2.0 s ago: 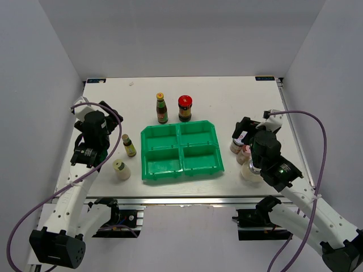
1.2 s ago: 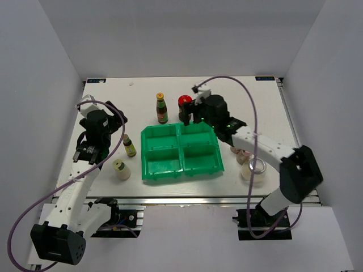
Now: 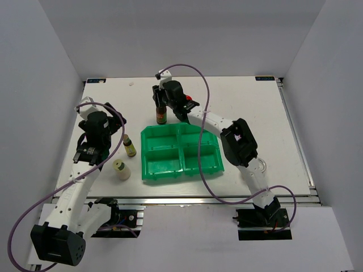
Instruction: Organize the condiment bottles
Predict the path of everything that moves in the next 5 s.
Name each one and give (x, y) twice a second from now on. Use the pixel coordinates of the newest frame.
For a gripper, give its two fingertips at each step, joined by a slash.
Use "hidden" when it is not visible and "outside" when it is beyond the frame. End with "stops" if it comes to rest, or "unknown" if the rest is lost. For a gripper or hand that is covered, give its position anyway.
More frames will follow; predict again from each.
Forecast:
tall sauce bottle with yellow cap: (161, 109) (163, 104) (168, 118) (169, 127) (170, 131) stops
small bottle with yellow label: (129, 146) (129, 146) (129, 146) (129, 146) (129, 146) (129, 146) (129, 146) (129, 146) (129, 146) (137, 142) (149, 134)
robot's left gripper: (103, 125)/(119, 113) (103, 125)/(119, 114) (103, 125)/(119, 114) (103, 125)/(119, 114) (105, 129)/(120, 117) (110, 132)/(125, 120) (118, 141)/(134, 132) (118, 142)/(130, 135) (122, 142)/(129, 138) (123, 133)/(129, 130) (142, 125)/(149, 123)
robot's right gripper: (153, 97)/(159, 95) (154, 92)/(160, 88) (160, 111)/(165, 107) (160, 120)/(165, 116) (158, 123)/(167, 115) (161, 109)/(175, 99) (188, 110)/(206, 104) (202, 116)/(221, 113) (208, 115)/(227, 113) (211, 116)/(231, 115) (214, 116)/(233, 116)

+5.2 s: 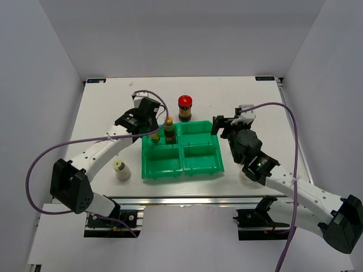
red-lidded sauce jar: (185, 108) (185, 108) (185, 108) (185, 108) (185, 108) (185, 108) (190, 108) (197, 101) (192, 124) (189, 131) (188, 132)
robot's left gripper: (146, 126)/(153, 124) (149, 129)/(156, 128) (146, 128)/(158, 126) (131, 123)/(151, 117) (110, 130)/(127, 119) (110, 130)/(127, 120) (110, 130)/(127, 120) (112, 131)/(129, 121) stops
robot's right gripper: (214, 116)/(234, 116) (210, 119)/(229, 118) (204, 115)/(223, 113) (198, 100)/(216, 97) (175, 95)/(191, 91) (177, 102)/(189, 99) (182, 105)/(194, 102) (189, 93)/(204, 89) (184, 120)/(197, 115) (179, 127)/(191, 122) (178, 122)/(194, 118)

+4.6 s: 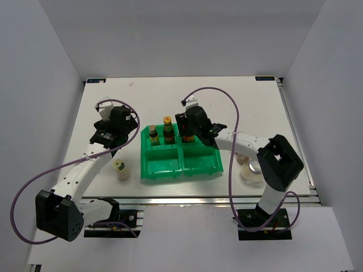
small white-lidded jar: hidden hidden (238, 143) (237, 139) (235, 133) (233, 128) (210, 124) (203, 131) stops
robot's left gripper: (113, 132)/(130, 122) (113, 132)/(130, 121) (115, 131)/(132, 121) (115, 131)/(132, 121) (116, 131)/(132, 121) (116, 131)/(132, 121) (116, 131)/(132, 121) (116, 132)/(132, 122) (116, 143)/(132, 131) (108, 154)/(125, 142) (109, 174)/(125, 163)
robot's right gripper: (179, 127)/(191, 123) (180, 116)/(198, 112) (230, 120)/(249, 123) (231, 136)/(248, 138) (231, 139)/(244, 141) (229, 129)/(242, 130) (204, 122)/(216, 118) (197, 133)/(209, 129) (195, 132)/(210, 128) (202, 125)/(219, 121) (211, 125)/(229, 122)

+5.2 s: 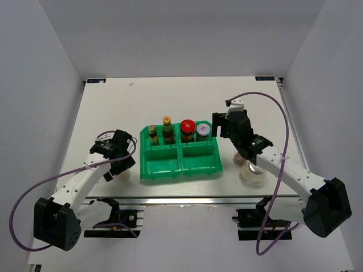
shaker with pale yellow cap: (121, 170) (120, 171) (123, 165) (144, 149) (166, 158) (171, 159) stops
shaker with pink cap: (242, 155) (242, 155) (242, 155) (242, 155) (242, 155) (242, 155) (242, 155) (242, 155) (242, 155) (242, 154) (217, 143)
robot's left gripper: (112, 177)/(128, 167) (114, 174)/(125, 167) (117, 166)/(127, 161) (138, 152)/(149, 149) (159, 160)/(170, 161) (164, 160)/(175, 161) (165, 158)/(178, 160) (159, 152)/(178, 153) (136, 131)/(155, 125) (118, 122)/(137, 112) (112, 126)/(130, 115)
robot's right gripper: (213, 125)/(231, 123) (213, 124)/(231, 123) (214, 125)/(233, 124) (218, 124)/(236, 123) (226, 123)/(244, 125) (230, 125)/(248, 127) (236, 139)/(254, 142) (234, 142)/(252, 146) (235, 147)/(252, 151) (240, 148)/(250, 151) (222, 125)/(232, 124)

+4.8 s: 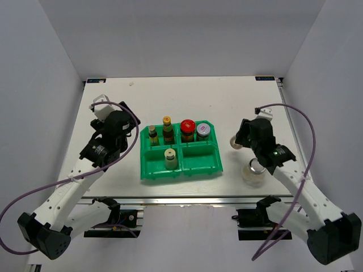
shaker with pink cap: (239, 140) (178, 148) (154, 156) (155, 160) stops
glass jar with silver lid: (253, 171) (253, 171) (253, 171) hidden hidden (253, 171) (253, 171) (253, 171) (253, 171) (245, 164) (227, 151)
robot's left gripper: (113, 124)/(131, 113) (108, 128)/(124, 116) (103, 132)/(119, 119) (104, 131)/(119, 119) (104, 132)/(120, 119) (105, 132)/(121, 119) (106, 133)/(122, 120) (108, 132)/(124, 120) stops
robot's right gripper: (237, 134)/(247, 136) (179, 143)/(187, 135) (146, 156)/(152, 147) (149, 161)/(155, 152) (149, 163)/(157, 152) (145, 159)/(156, 144) (187, 137)/(204, 130) (249, 148)/(268, 157) (249, 161)/(266, 169) (247, 161)/(262, 166) (223, 144)/(238, 143)

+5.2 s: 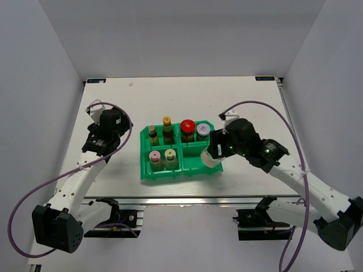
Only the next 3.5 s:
glass jar with silver lid: (213, 155) (201, 154) (200, 155) (199, 156) stops
robot's right gripper: (208, 149)/(223, 144) (195, 147)/(209, 144) (196, 147)/(211, 147) (192, 150)/(208, 151) (190, 149)/(208, 150) (226, 126)/(244, 132) (242, 131)/(262, 138) (243, 131)/(262, 137)

